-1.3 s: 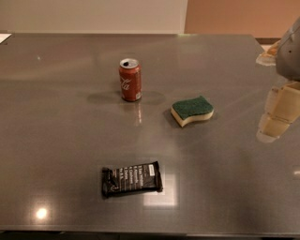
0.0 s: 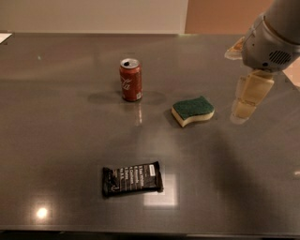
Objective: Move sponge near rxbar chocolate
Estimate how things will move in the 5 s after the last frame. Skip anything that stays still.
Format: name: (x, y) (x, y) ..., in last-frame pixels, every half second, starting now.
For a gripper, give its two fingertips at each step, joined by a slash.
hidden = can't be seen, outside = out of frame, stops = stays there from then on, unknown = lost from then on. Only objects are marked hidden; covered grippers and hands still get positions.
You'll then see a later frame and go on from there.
green and yellow sponge: (193, 111) (193, 111) (193, 111) (193, 111) (193, 111) (192, 112) (192, 114) (190, 114) (186, 120) (181, 130) (175, 140)
robot gripper: (238, 120)/(227, 55) (225, 118)/(214, 61) (213, 118)/(202, 67) (205, 122)/(194, 74) (201, 127)/(189, 82) (194, 125)/(187, 96) (192, 123)/(187, 102) (191, 122)/(184, 101) (189, 129)/(178, 107) (185, 138)/(172, 116) (180, 148)/(165, 126)

